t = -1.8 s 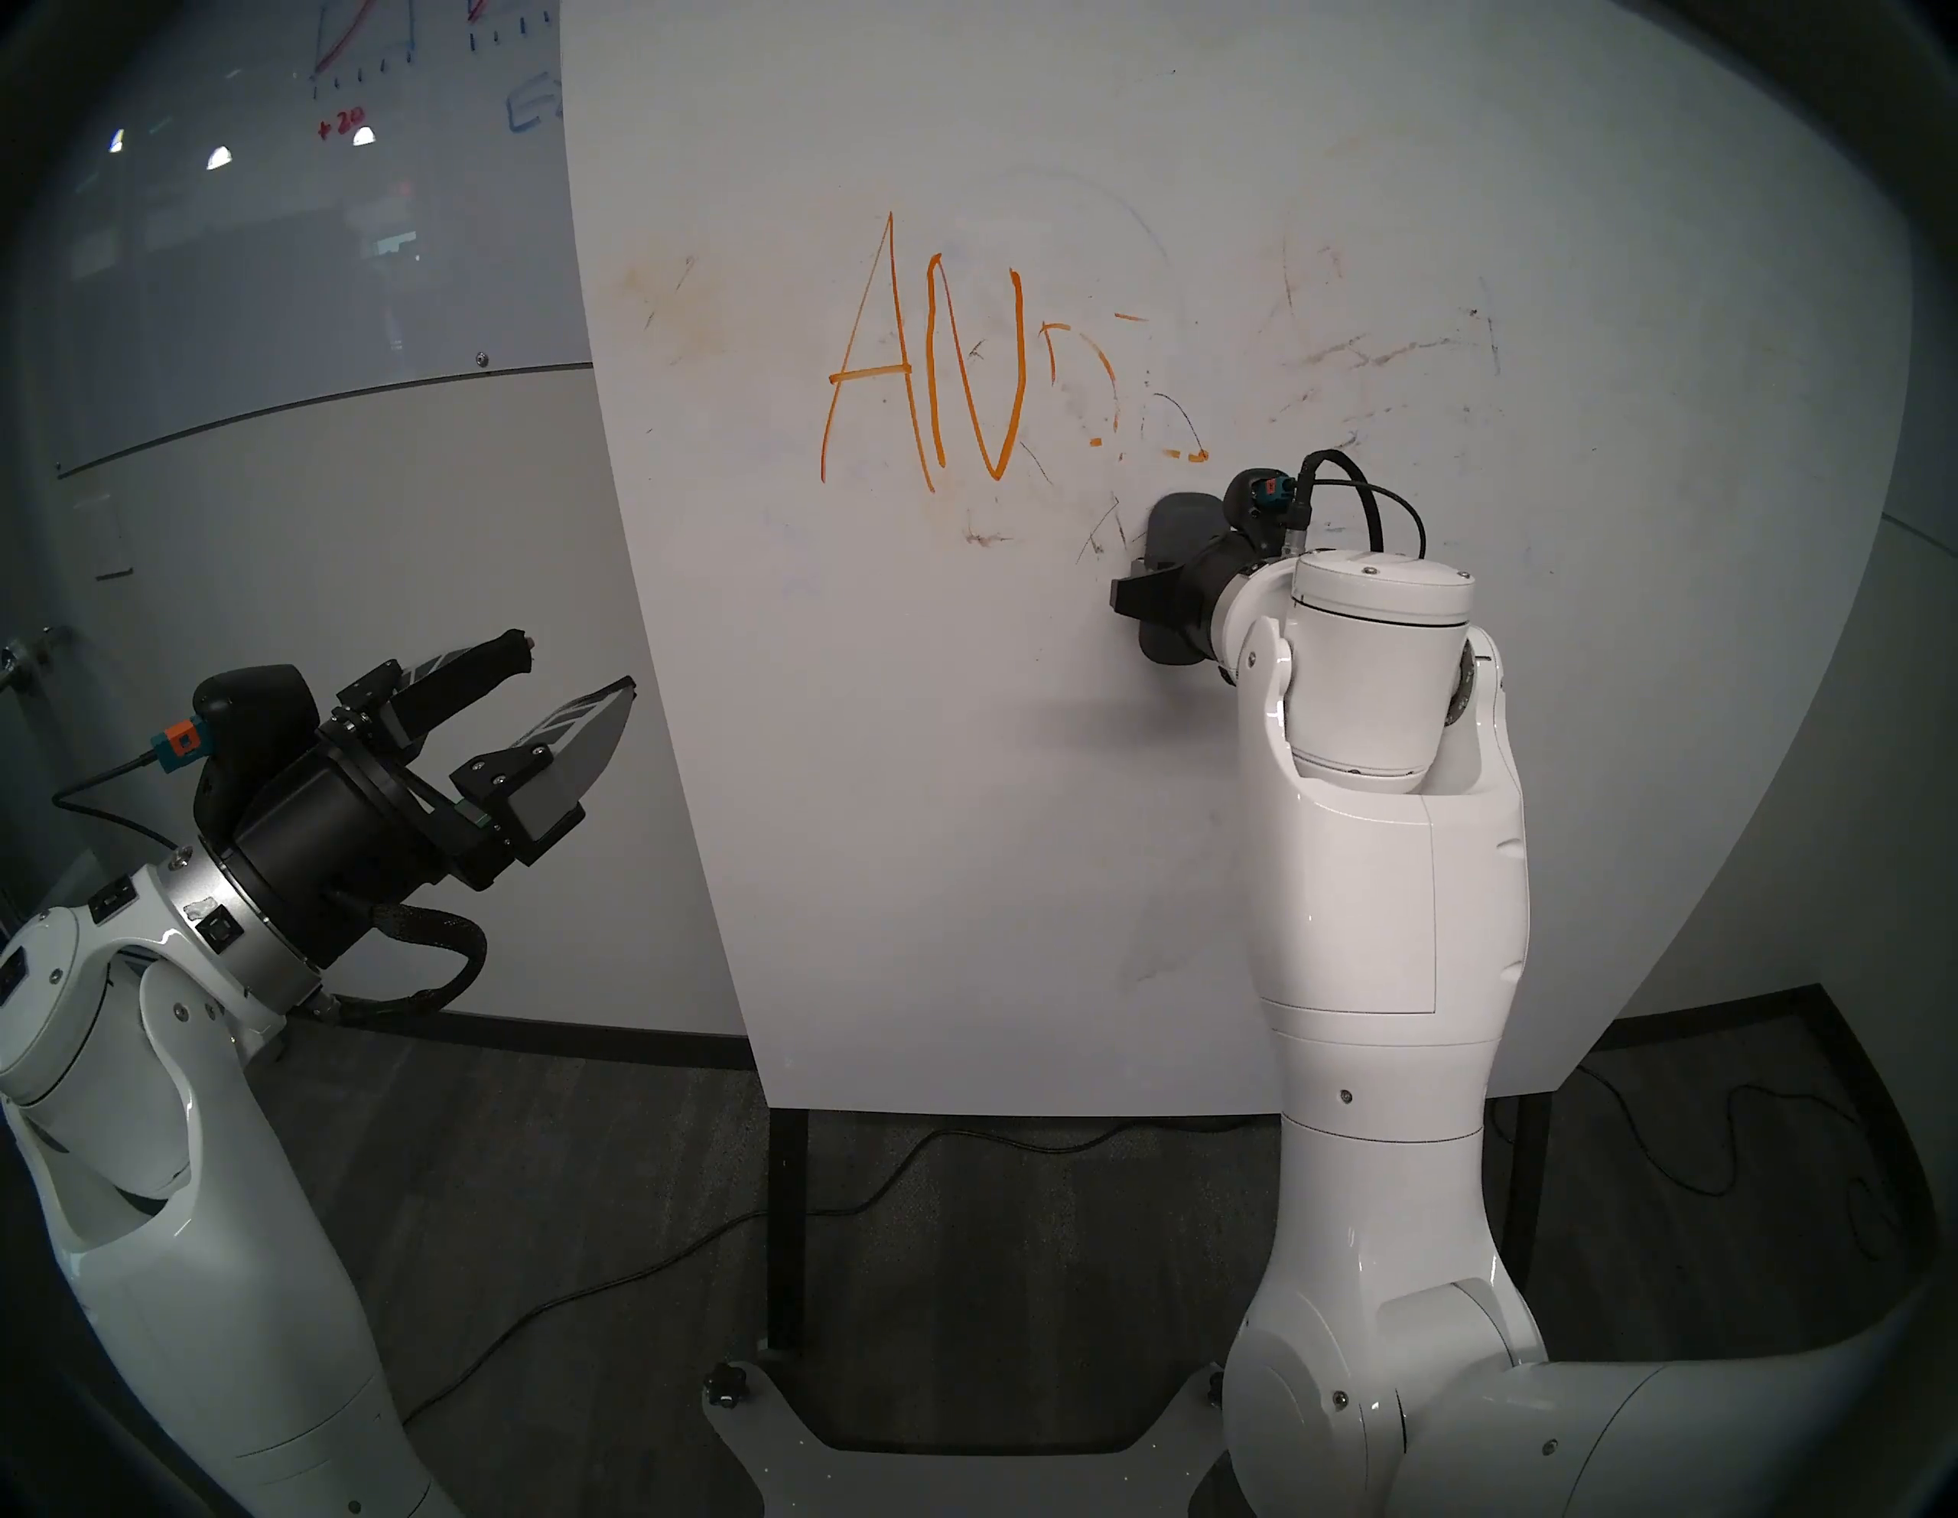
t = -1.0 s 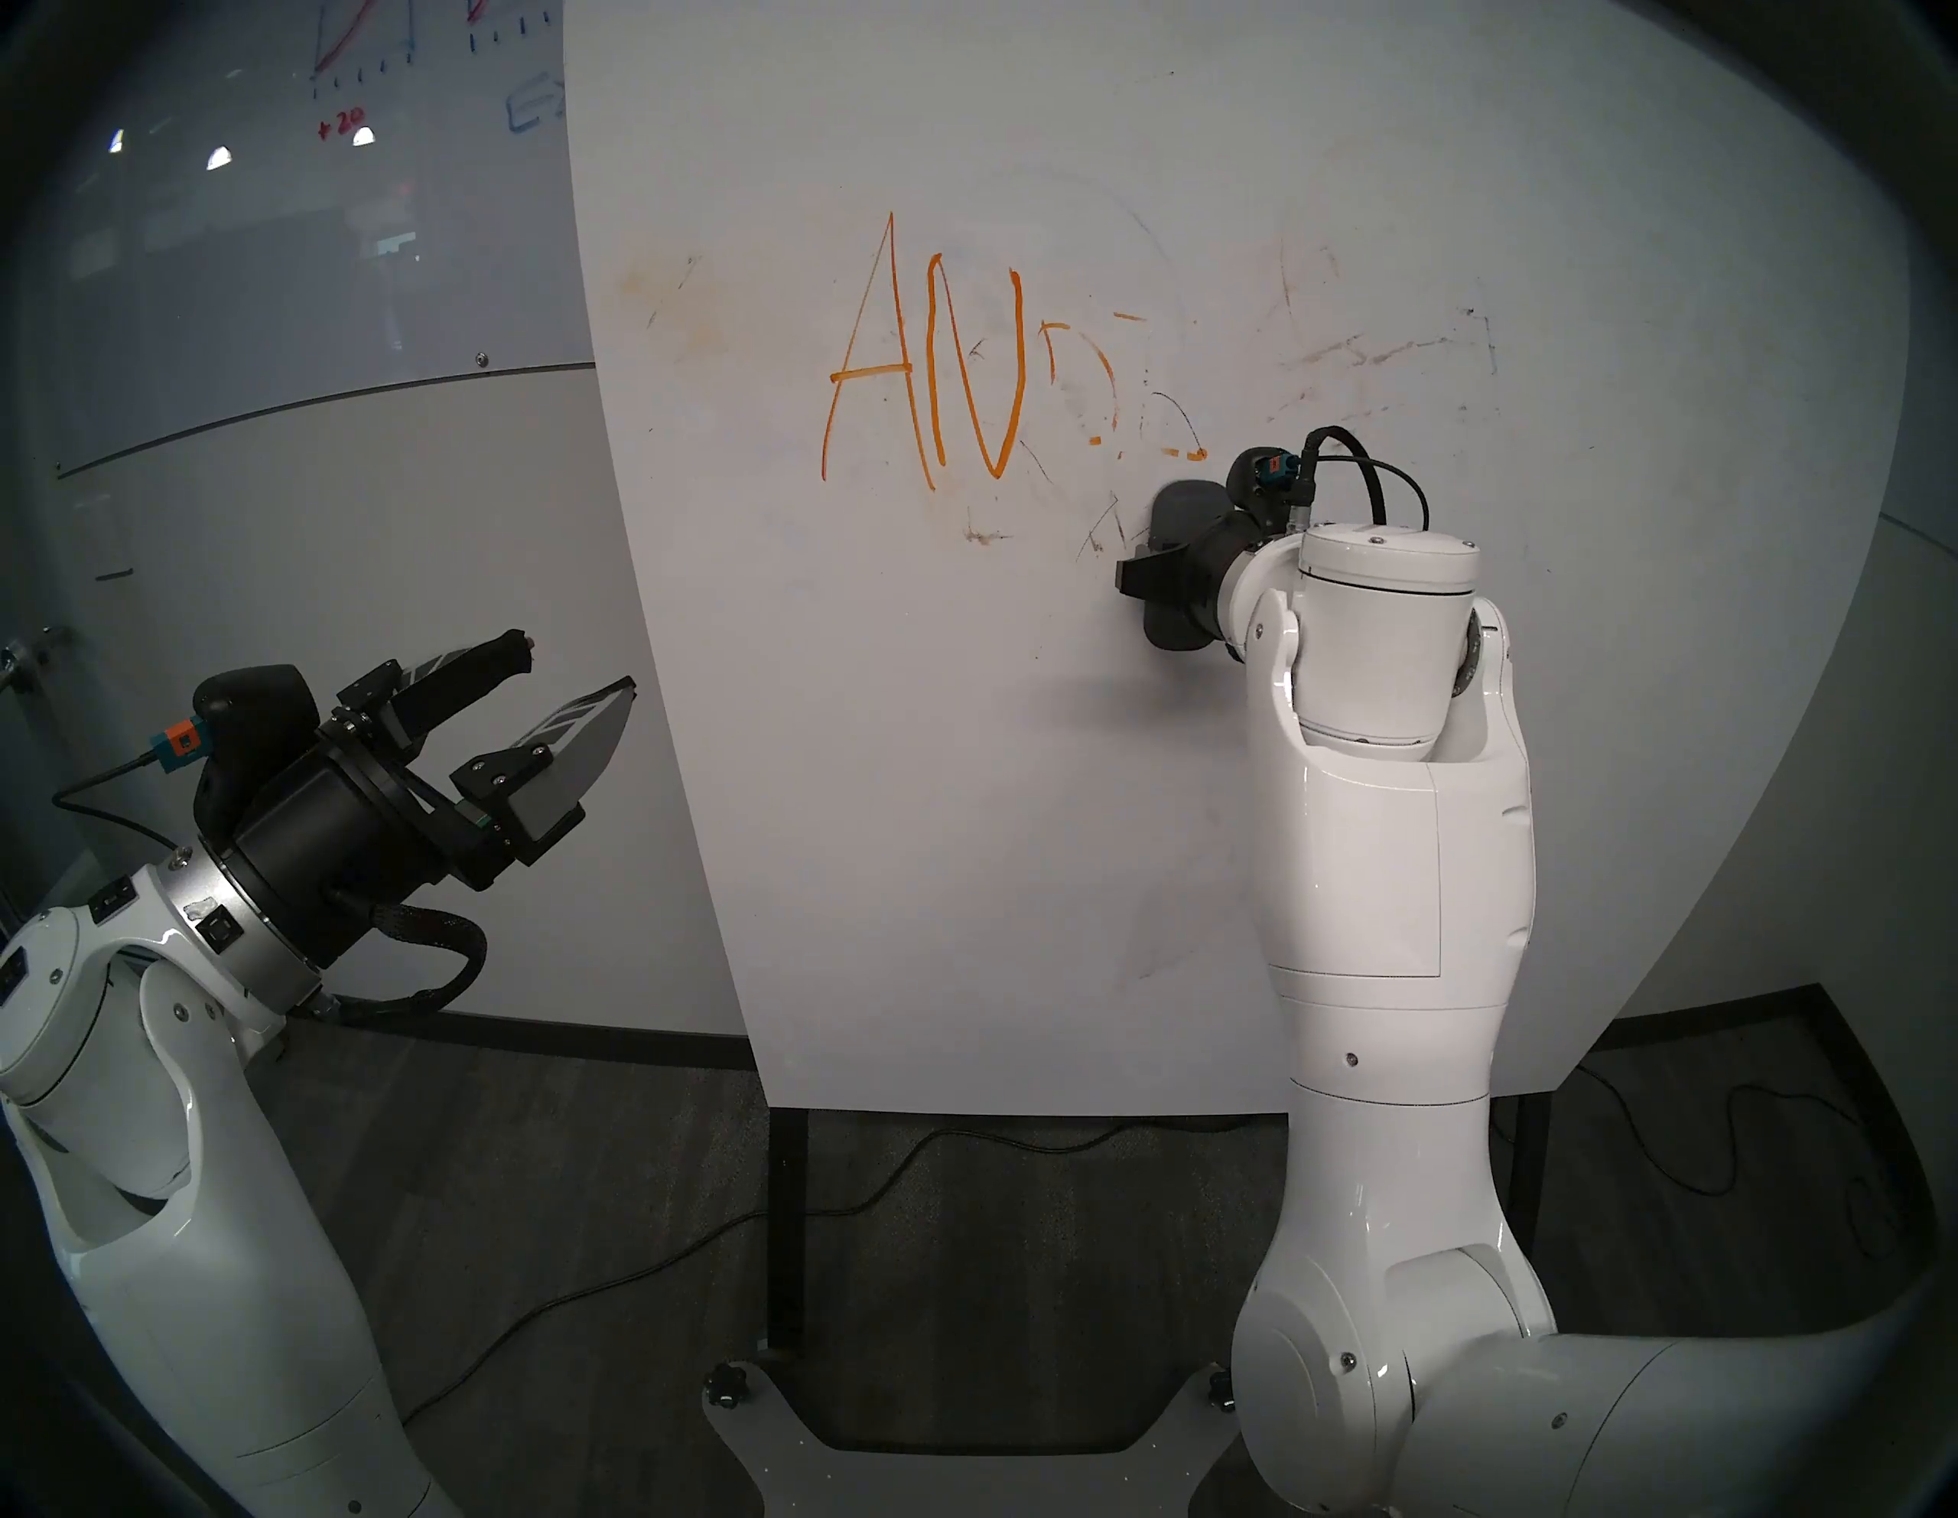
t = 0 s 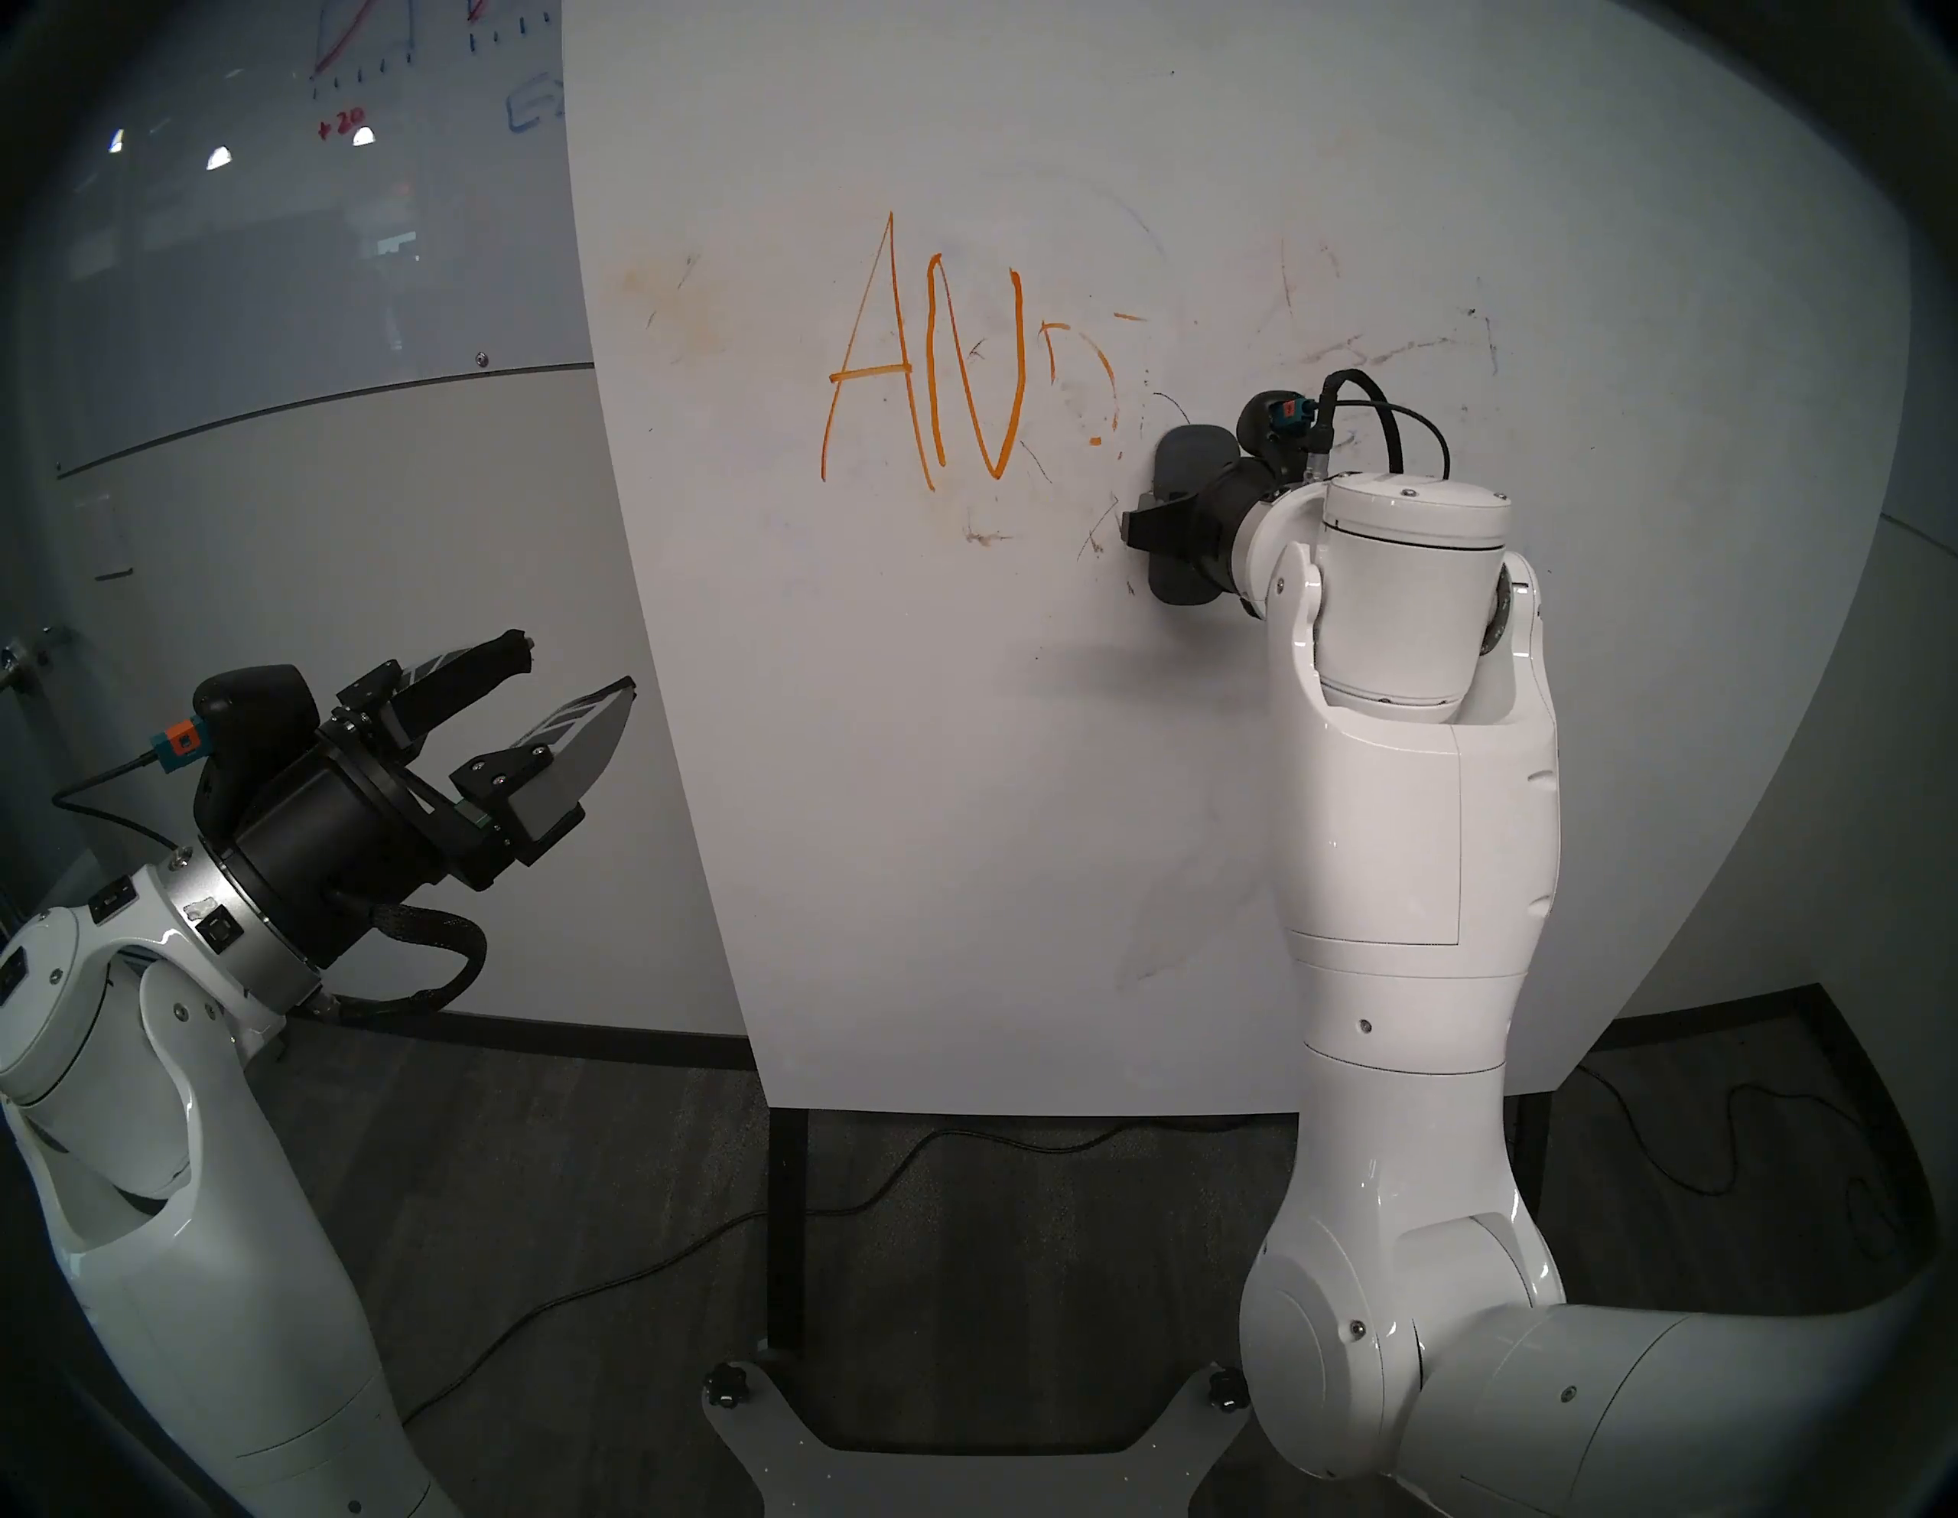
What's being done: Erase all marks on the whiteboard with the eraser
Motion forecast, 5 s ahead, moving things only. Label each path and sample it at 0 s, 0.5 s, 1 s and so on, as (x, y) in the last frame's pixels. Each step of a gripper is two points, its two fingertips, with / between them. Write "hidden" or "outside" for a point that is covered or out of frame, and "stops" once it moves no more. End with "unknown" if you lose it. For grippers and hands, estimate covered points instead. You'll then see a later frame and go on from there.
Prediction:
dark gray eraser: (1193, 514) (1199, 478) (1197, 467) (1181, 454) (1156, 408) (1147, 368) (1149, 357) (1147, 381) (1141, 419) (1169, 474) (1200, 484)
right gripper: (1147, 517)/(1230, 517) (1153, 481)/(1236, 484) (1148, 471)/(1233, 474) (1133, 463)/(1218, 466) (1111, 418)/(1196, 420) (1101, 379)/(1187, 379) (1101, 367)/(1189, 367) (1099, 394)/(1187, 394) (1095, 435)/(1181, 435) (1123, 480)/(1208, 480) (1154, 483)/(1236, 490)

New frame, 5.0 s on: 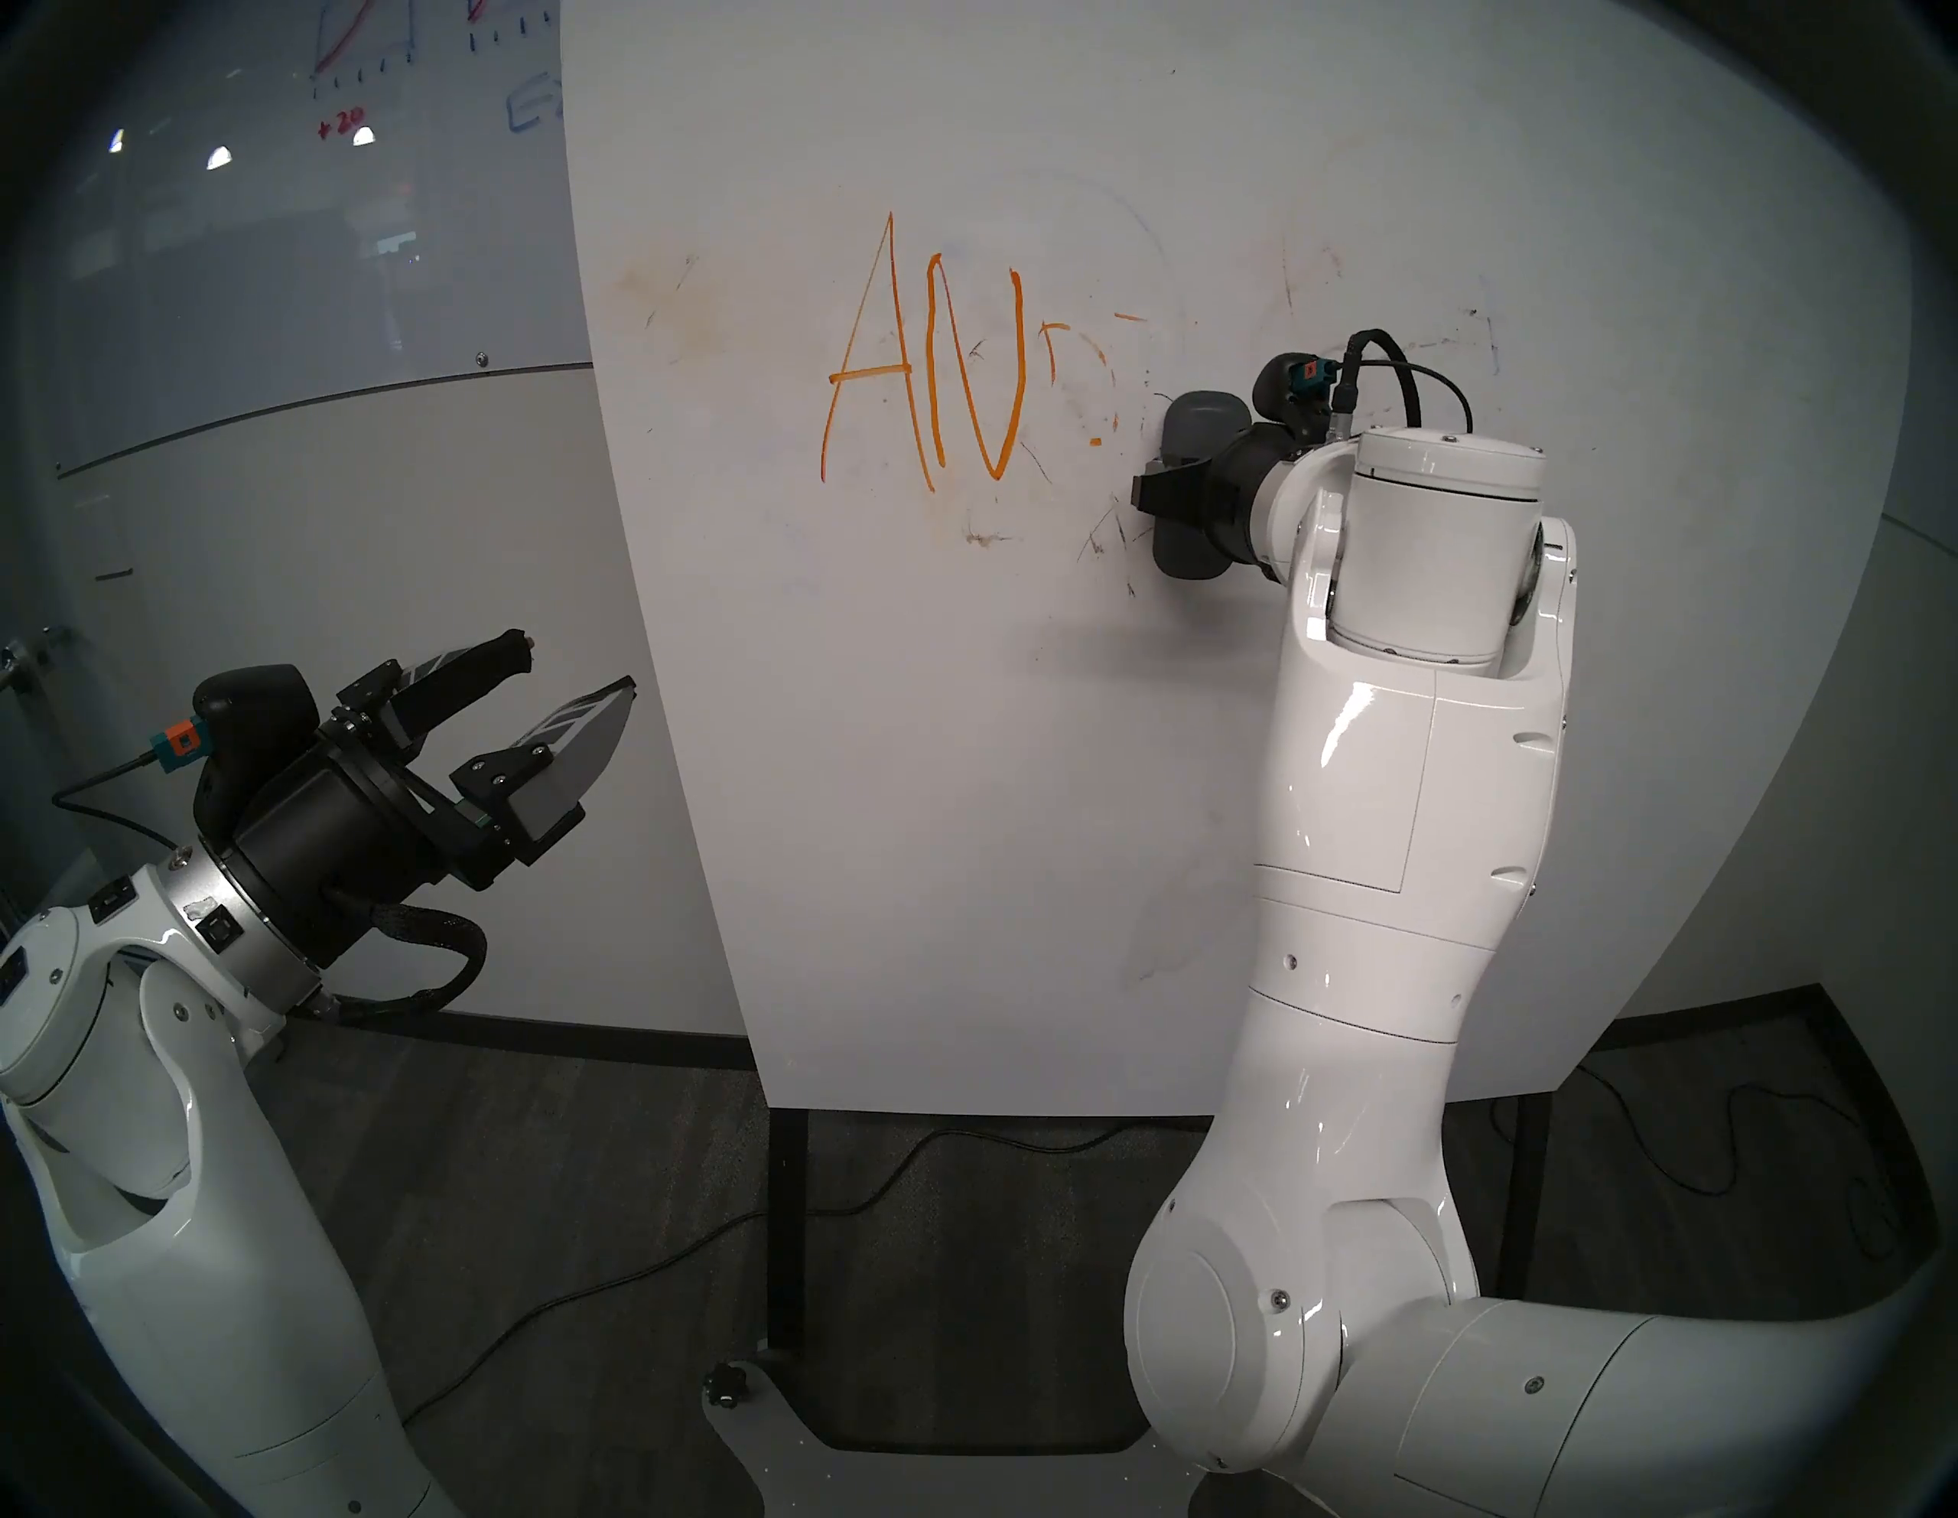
dark gray eraser: (1199, 483) (1207, 488) (1208, 490) (1208, 494) (1212, 489) (1216, 482) (1216, 479) (1213, 473) (1210, 463) (1207, 454) (1206, 435)
right gripper: (1153, 483)/(1236, 490) (1161, 481)/(1243, 492) (1163, 480)/(1245, 493) (1145, 465)/(1268, 486) (1141, 453)/(1279, 479) (1143, 446)/(1281, 472) (1138, 442)/(1277, 467) (1132, 434)/(1273, 458) (1126, 422)/(1266, 443) (1120, 410)/(1260, 429) (1116, 383)/(1257, 401)

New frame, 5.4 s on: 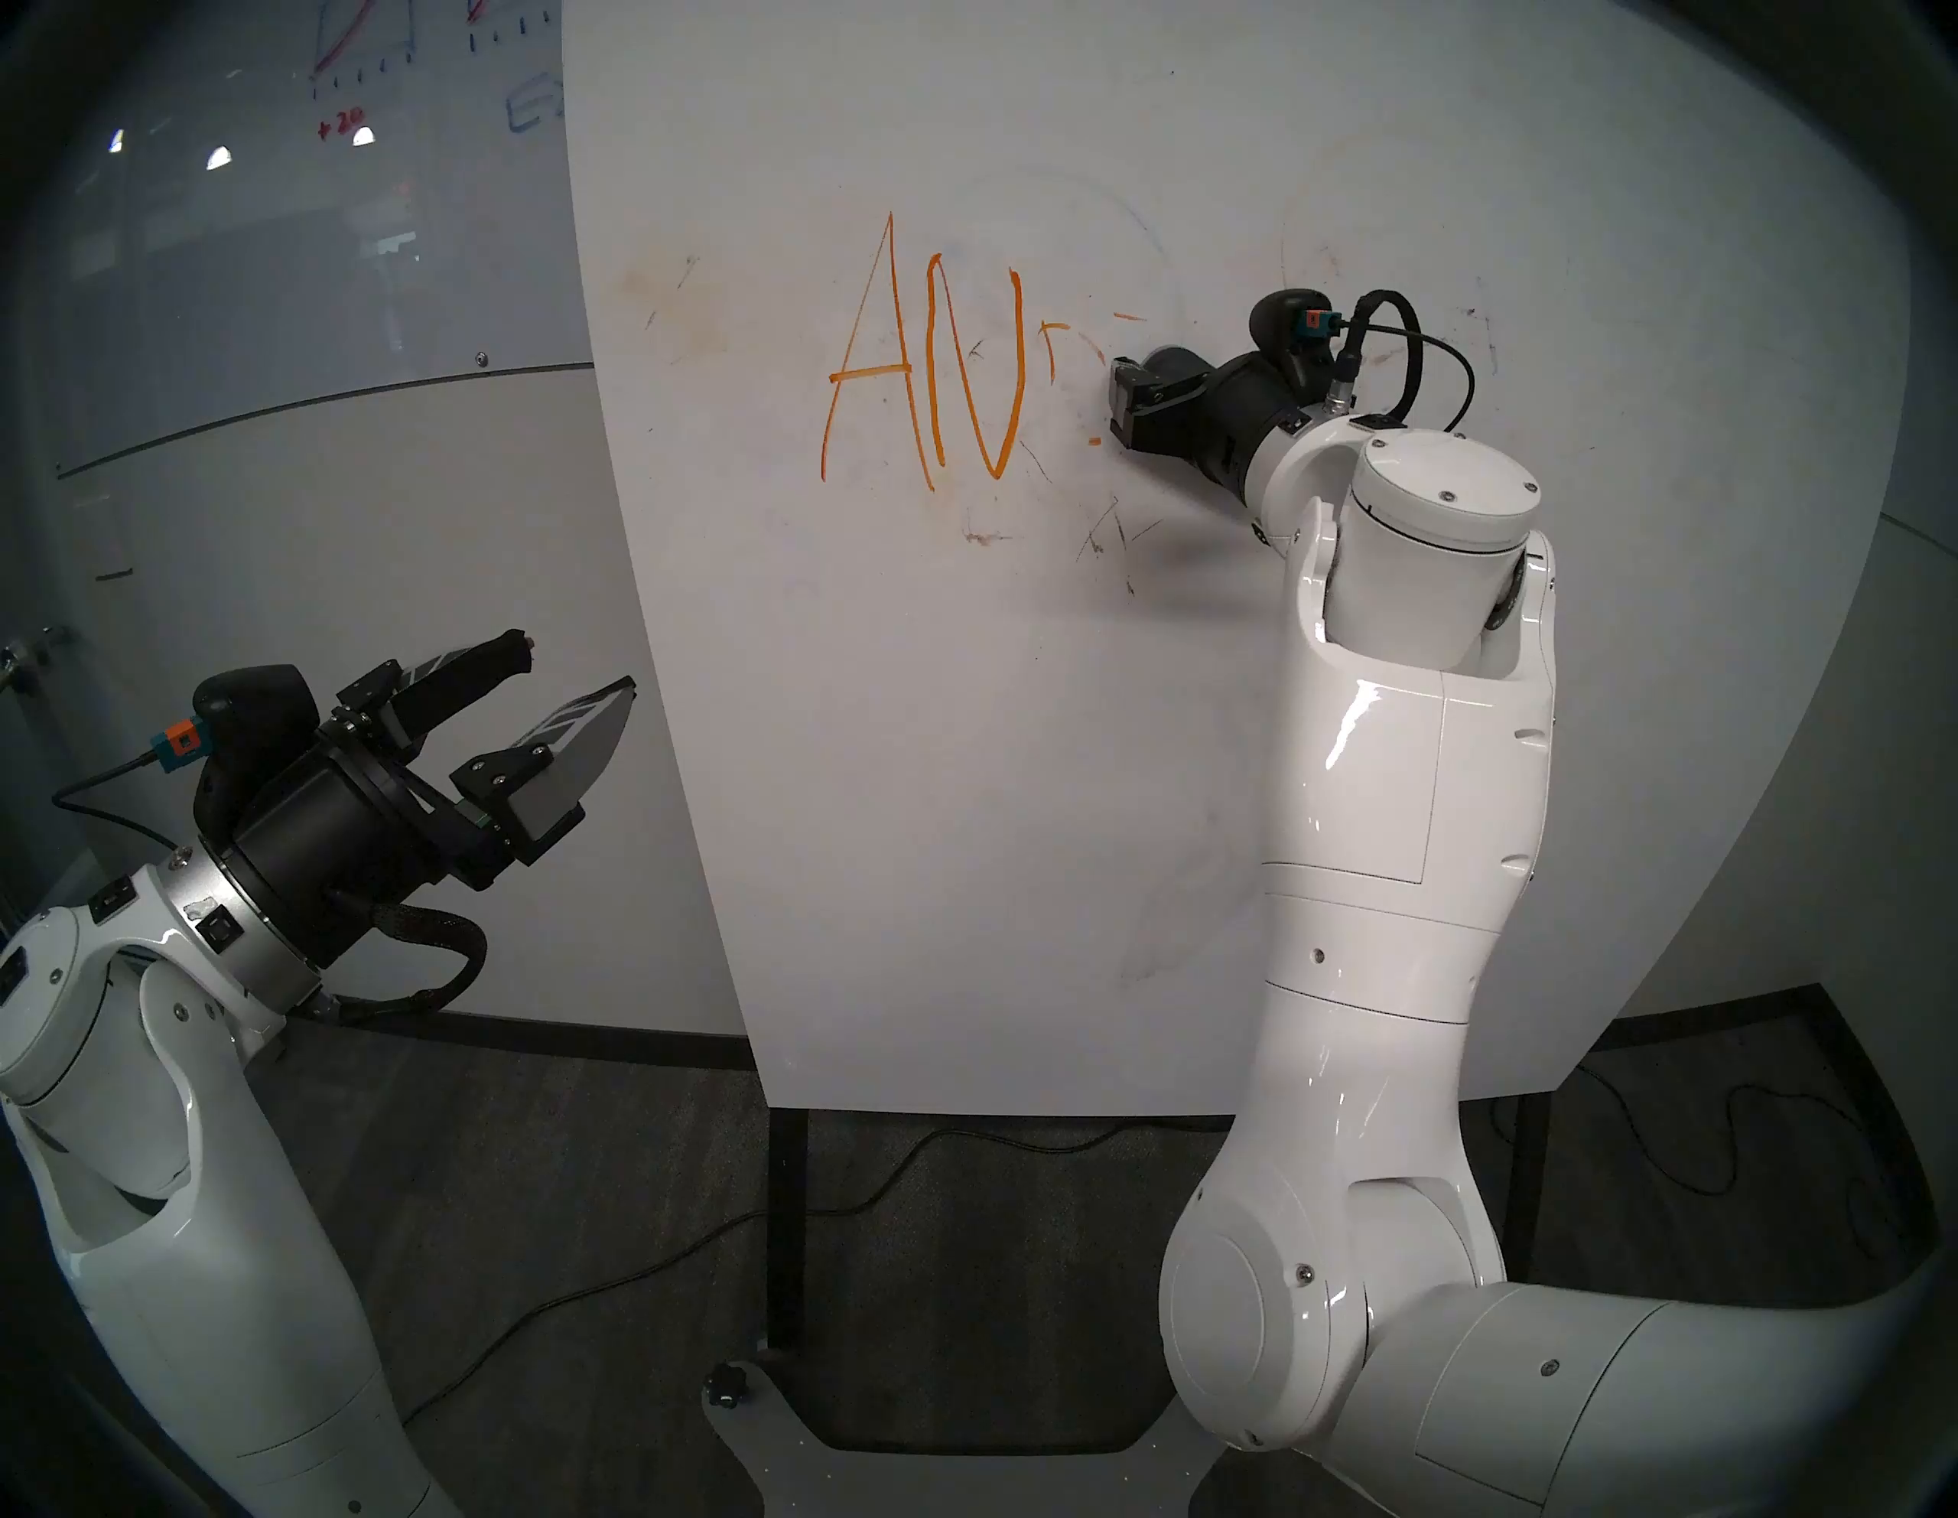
right gripper: (1114, 364)/(1257, 383) (1101, 352)/(1248, 367) (1075, 308)/(1224, 326) (1073, 290)/(1223, 309) (1087, 288)/(1237, 309) (1103, 301)/(1251, 321) (1121, 324)/(1265, 342) (1132, 349)/(1270, 356) (1119, 379)/(1240, 348) (1106, 410)/(1211, 340) (1101, 432)/(1190, 330)

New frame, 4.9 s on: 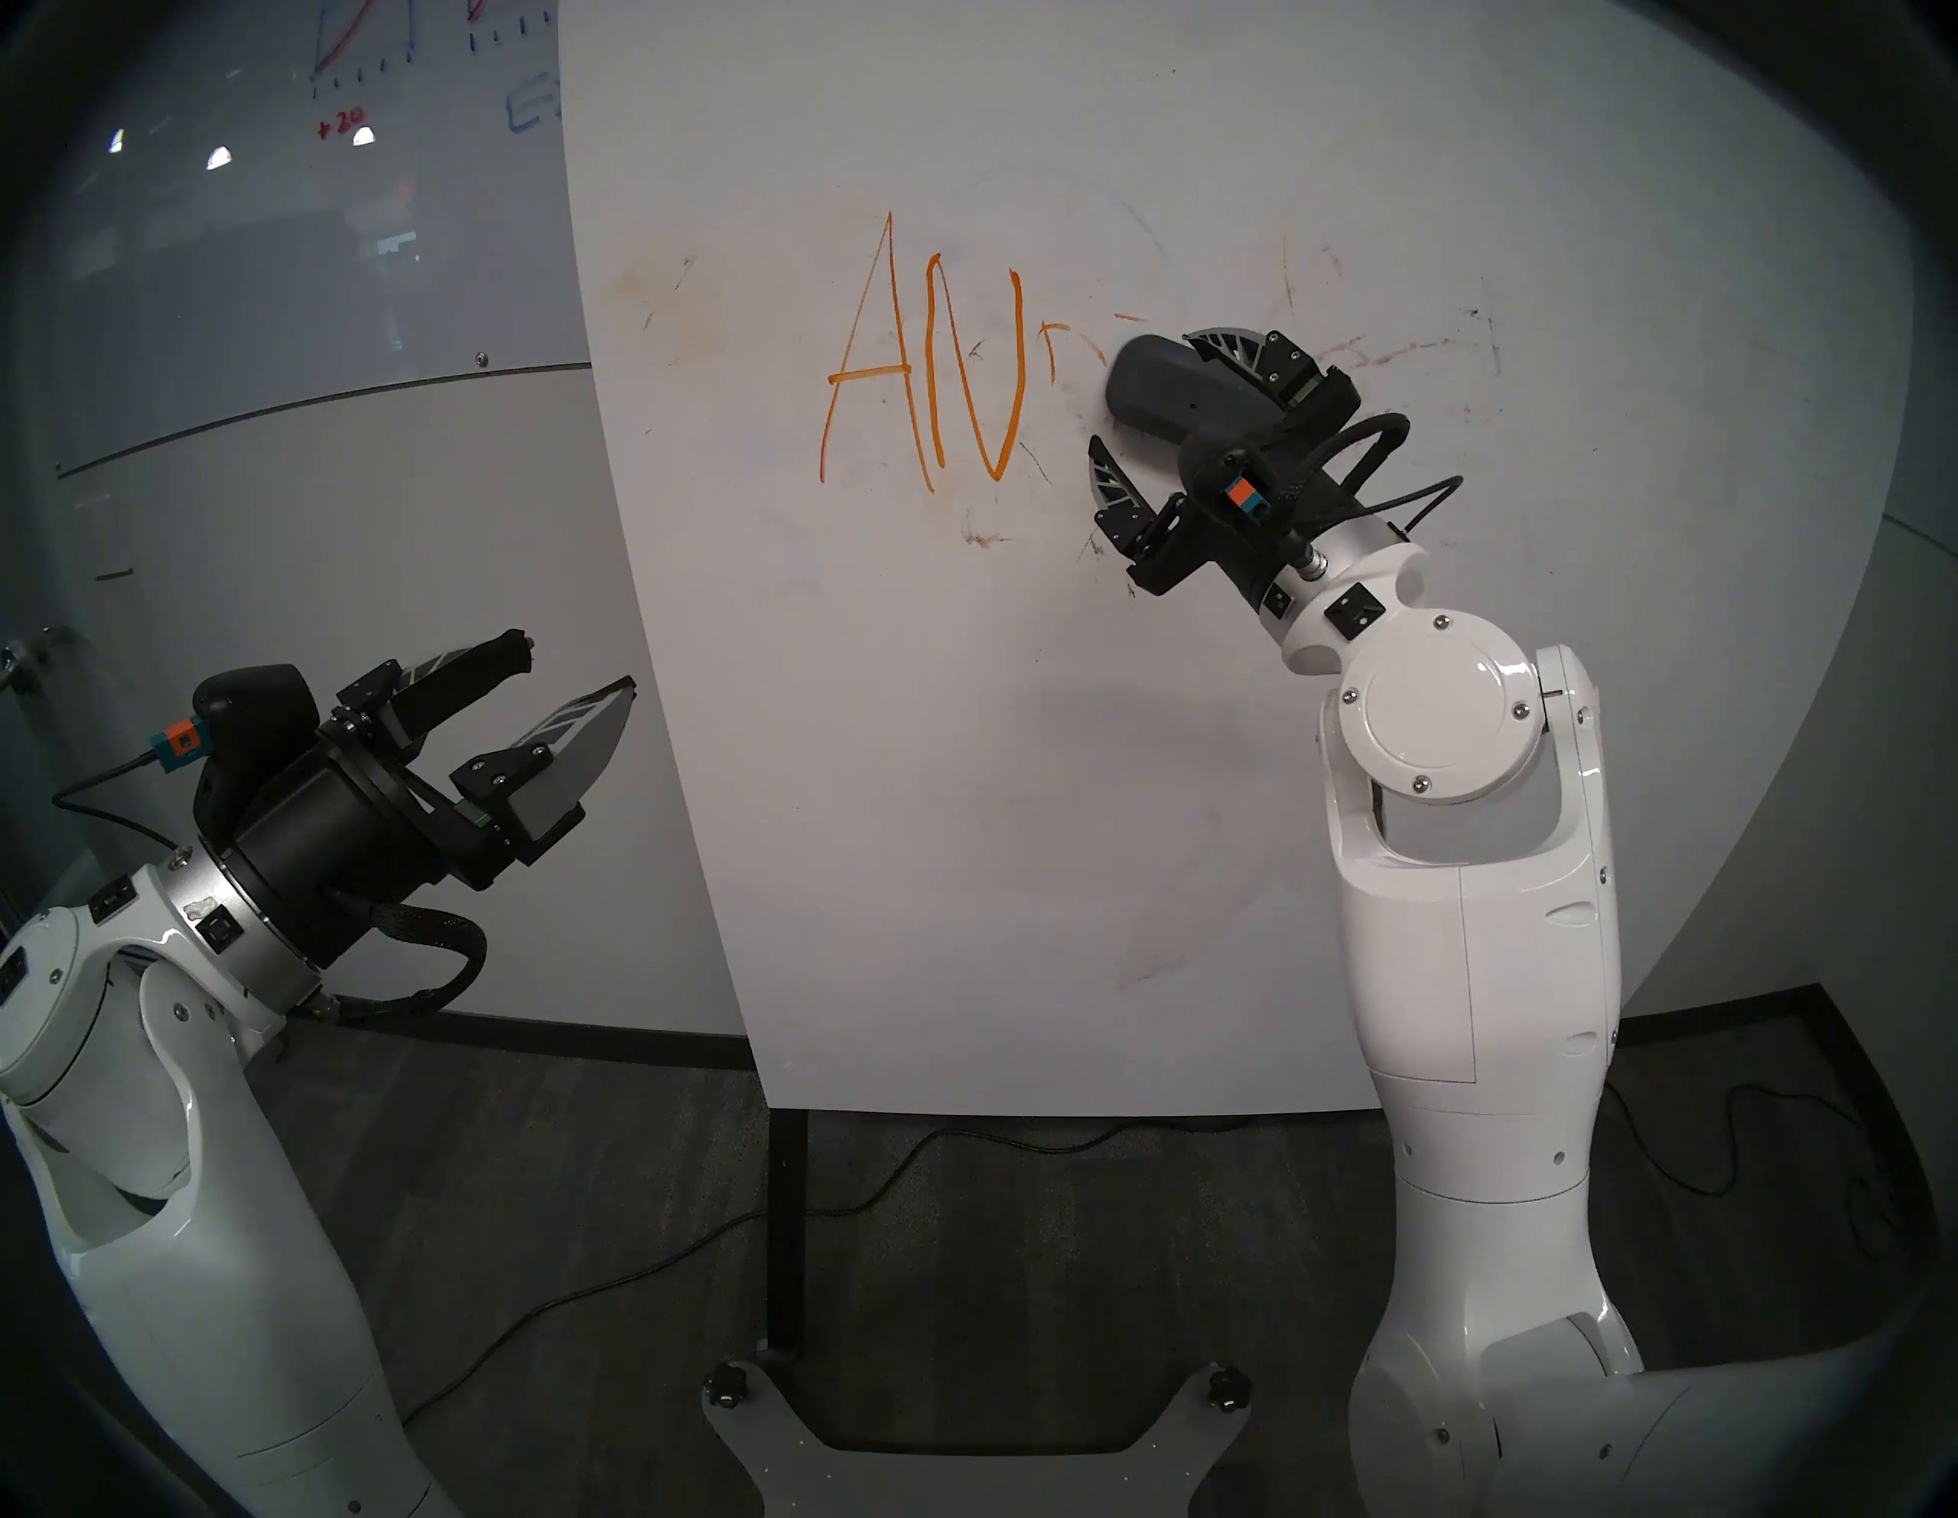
dark gray eraser: (1196, 404) (1196, 404) (1196, 404) (1196, 404) (1196, 404) (1196, 404) (1196, 401) (1173, 378) (1149, 356) (1126, 334) (1077, 402)
right gripper: (1095, 435)/(1187, 334) (1111, 417)/(1202, 313) (1126, 425)/(1210, 316) (1133, 434)/(1208, 325) (1138, 441)/(1202, 334) (1153, 435)/(1202, 340) (1156, 432)/(1208, 340) (1131, 408)/(1191, 321) (1105, 385)/(1174, 303) (1080, 361)/(1156, 285) (1034, 433)/(1111, 364)

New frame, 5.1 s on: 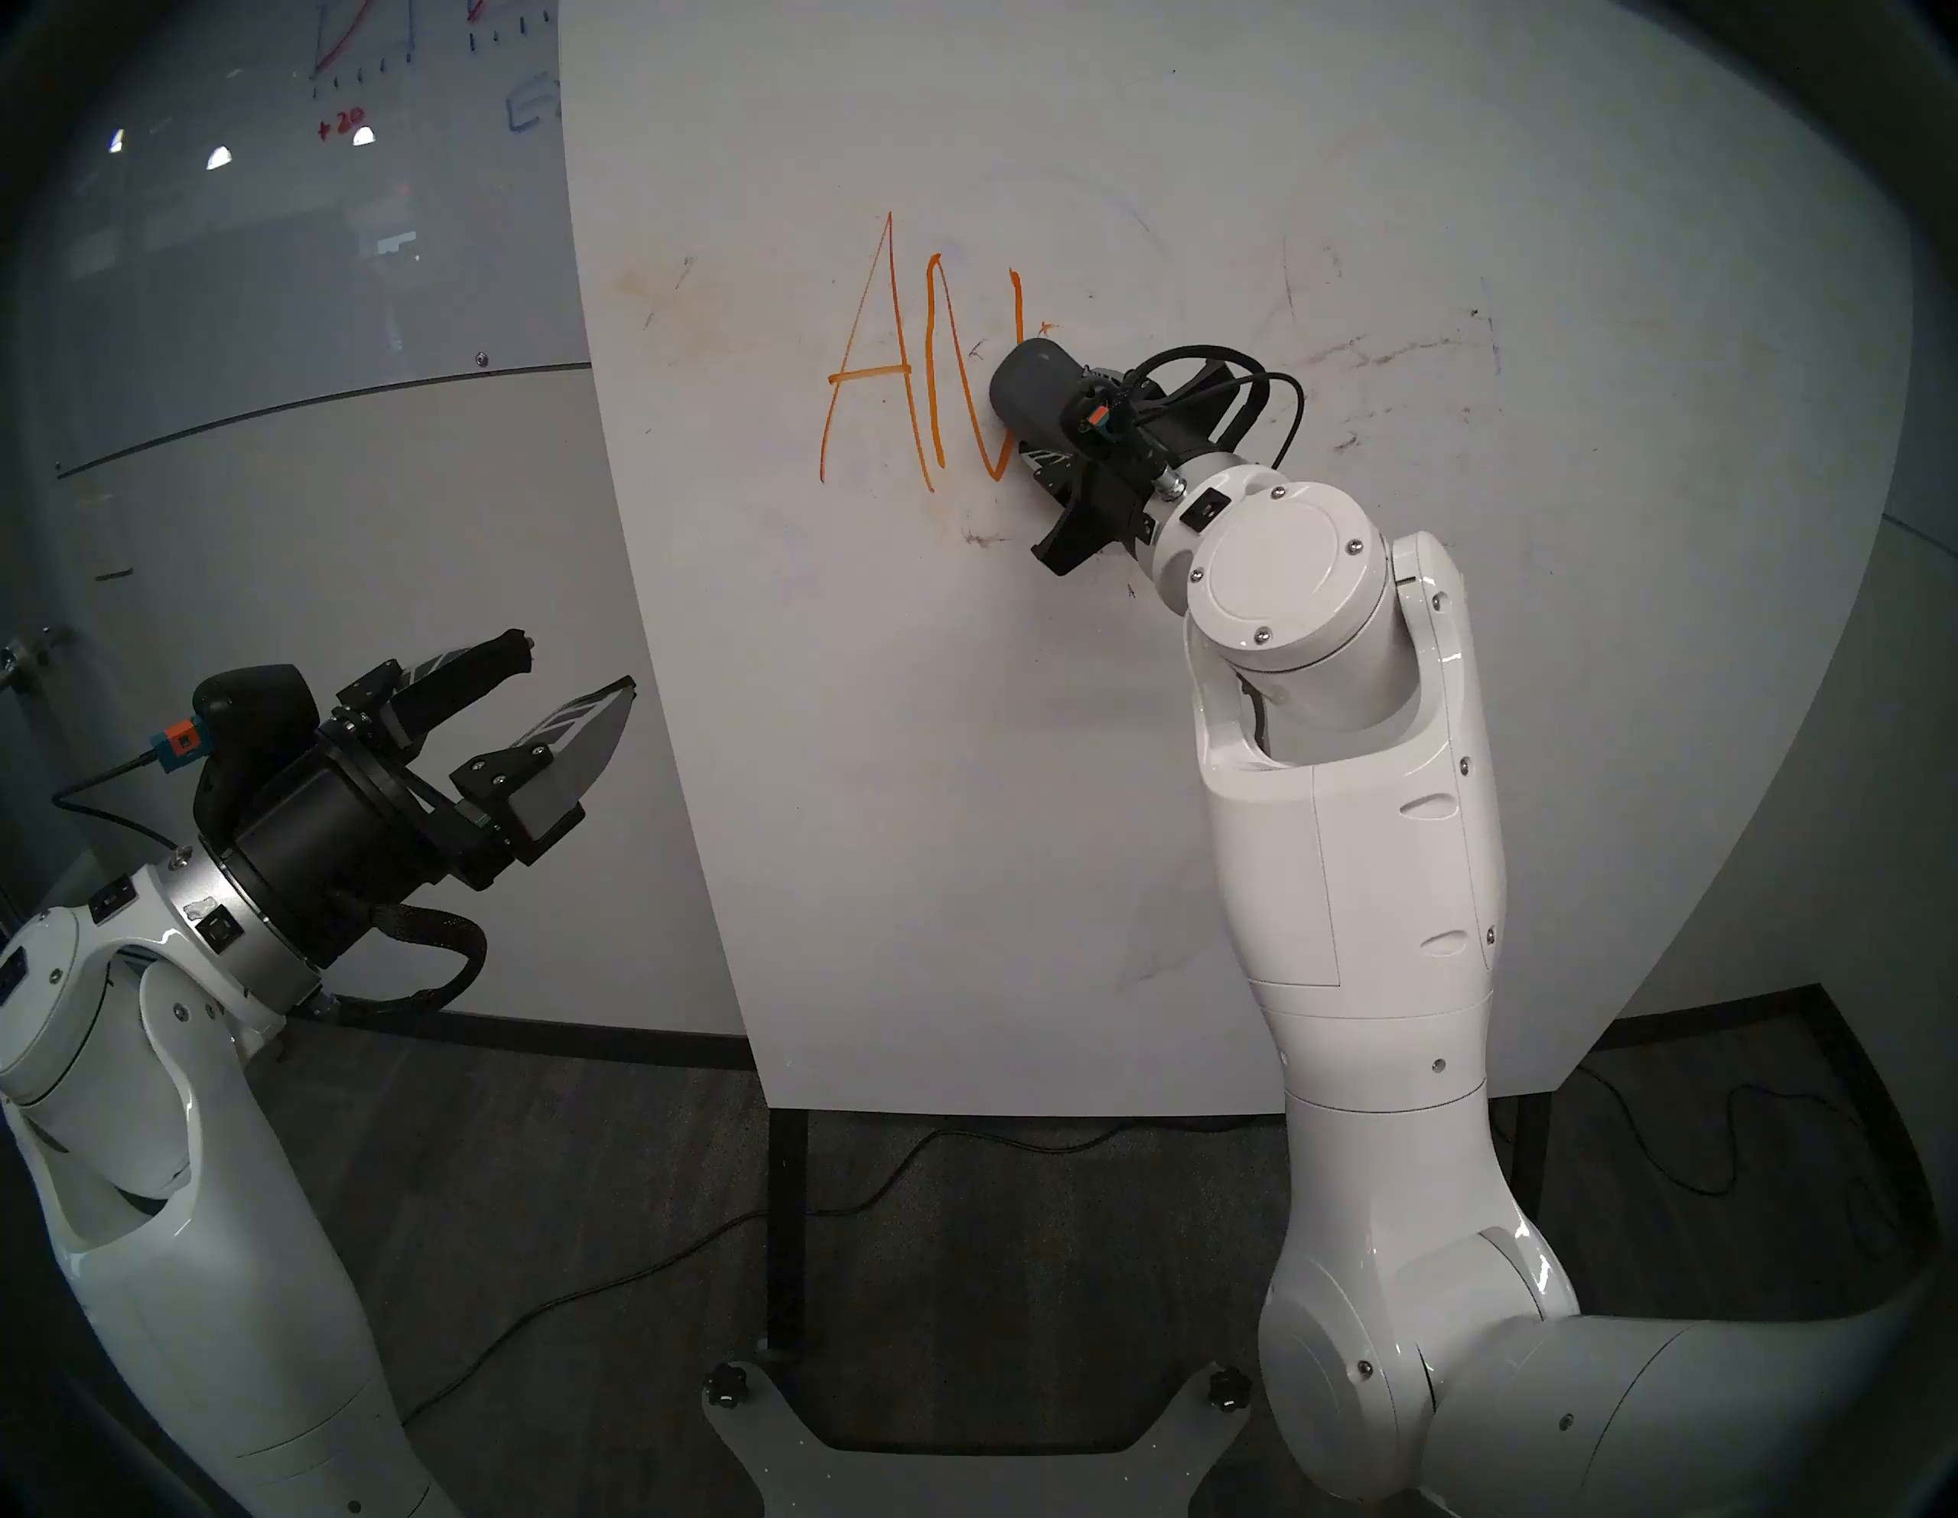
dark gray eraser: (1068, 416) (1049, 444) (1016, 514) (988, 502) (951, 483) (951, 474) (969, 392) (988, 310) (1013, 239) (1034, 184) (1033, 193)
right gripper: (1025, 447)/(1101, 379) (1007, 474)/(1086, 410) (976, 545)/(1056, 483) (945, 529)/(1031, 471) (912, 511)/(994, 459) (909, 496)/(997, 453) (924, 414)/(1015, 374) (939, 332)/(1034, 294) (964, 259)/(1059, 223) (984, 203)/(1080, 169) (981, 217)/(1079, 180)

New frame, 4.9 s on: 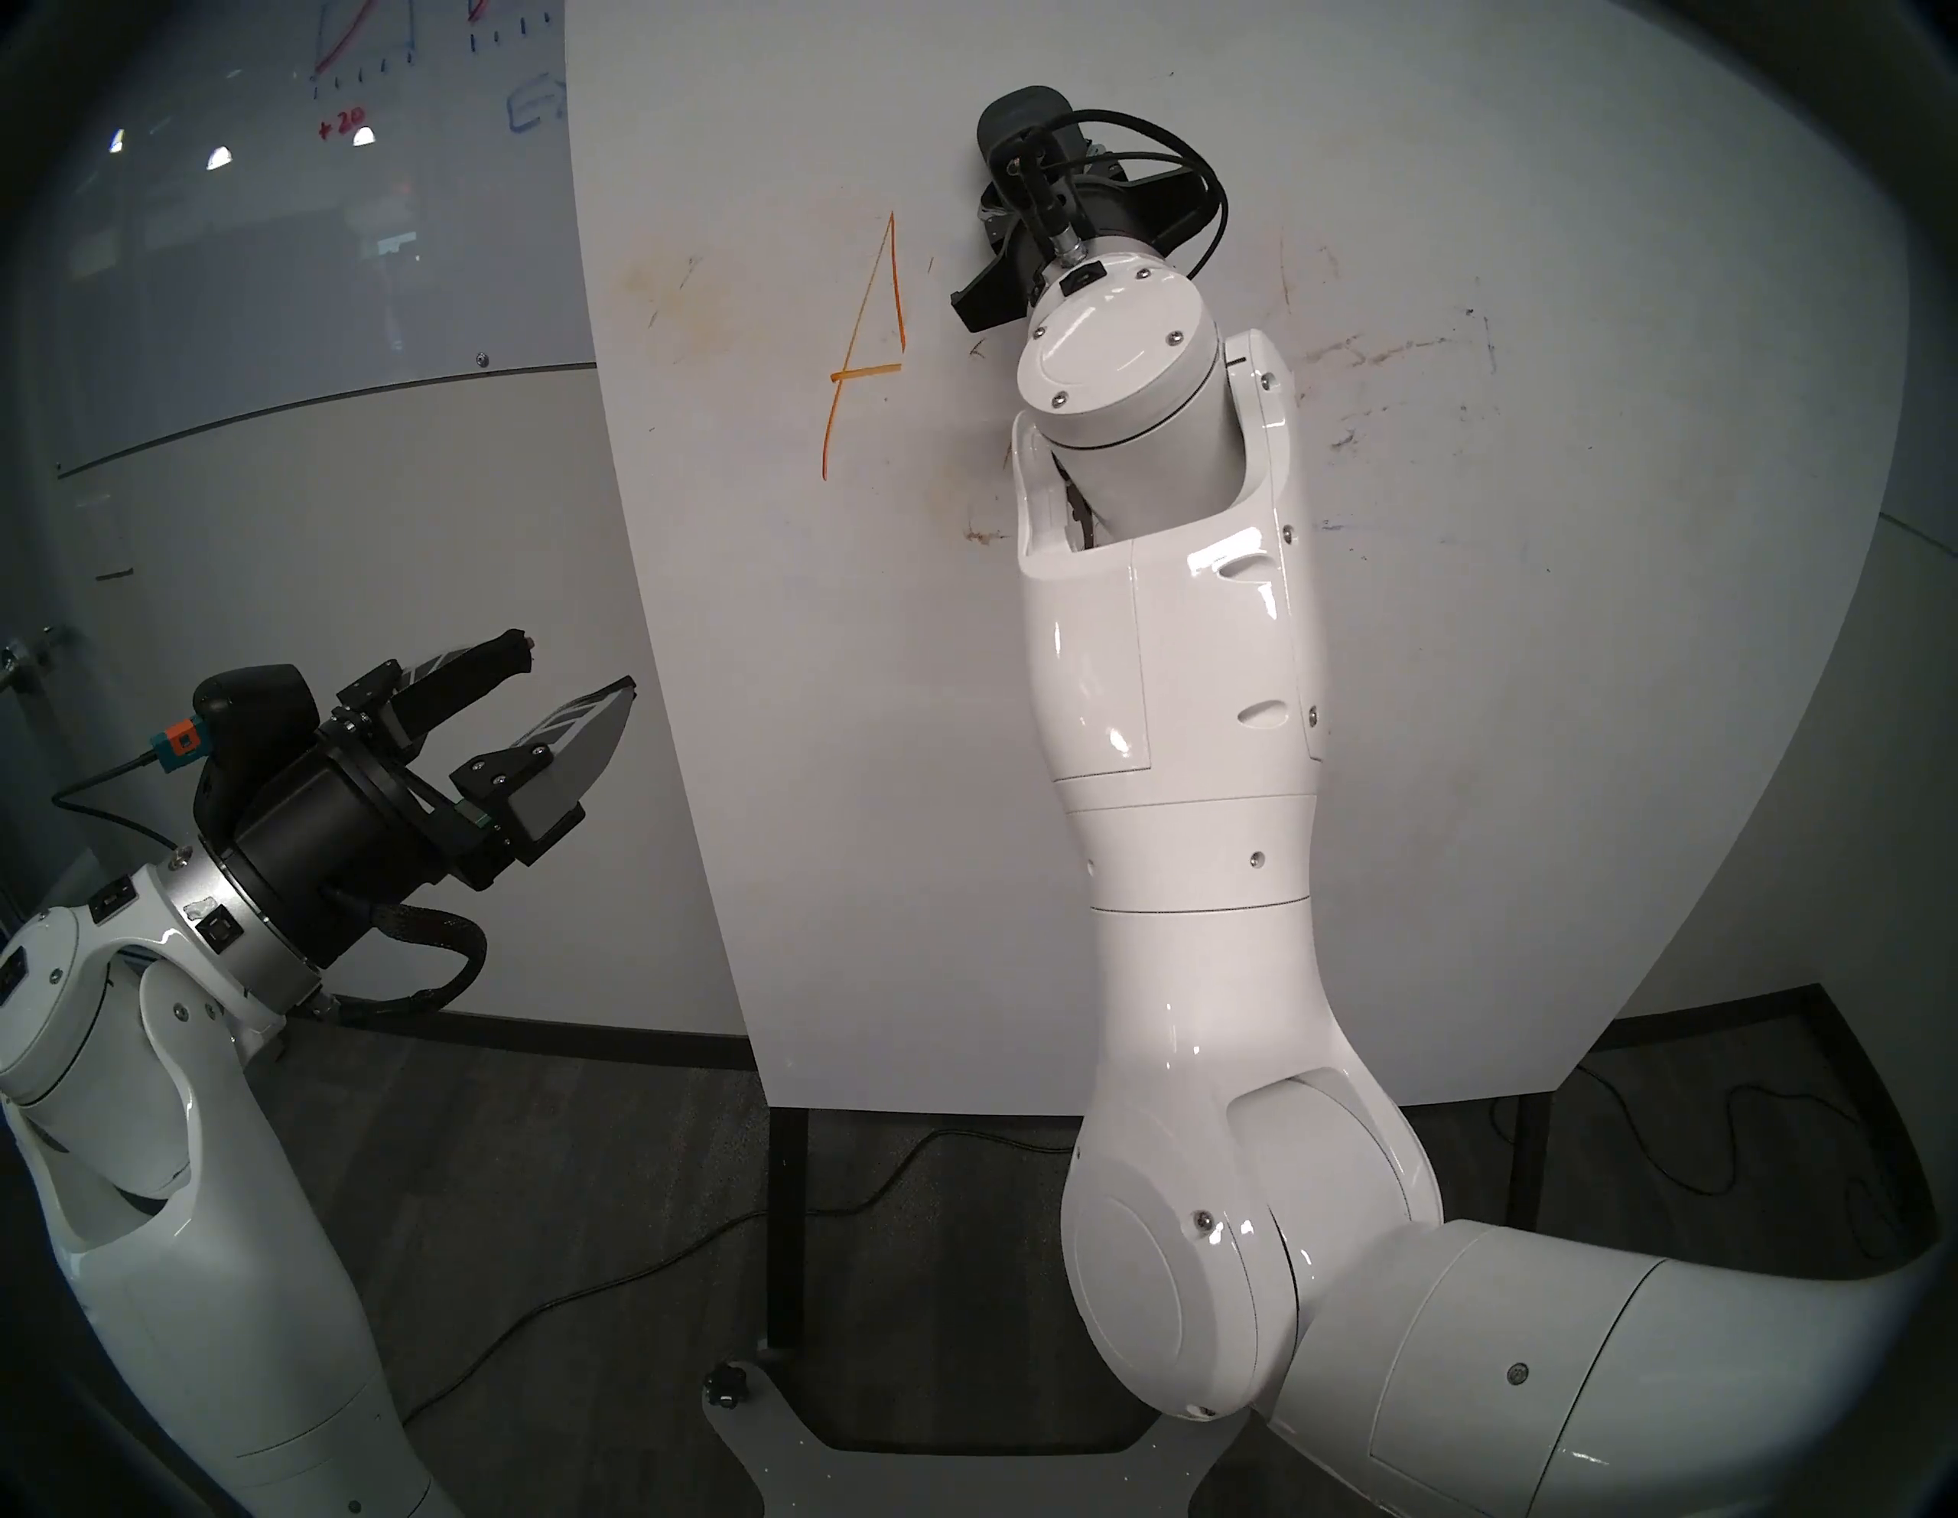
dark gray eraser: (1034, 184) (1028, 230) (961, 321) (921, 422) (896, 483) (856, 471) (835, 468) (810, 476) (805, 452) (805, 420) (811, 368)
right gripper: (982, 208)/(1080, 171) (976, 254)/(1074, 214) (912, 349)/(1003, 300) (878, 453)/(964, 398) (853, 511)/(936, 456) (815, 498)/(898, 443) (793, 493)/(878, 446) (772, 503)/(855, 457) (766, 480)/(851, 435) (763, 448)/(851, 404) (766, 396)/(857, 353)

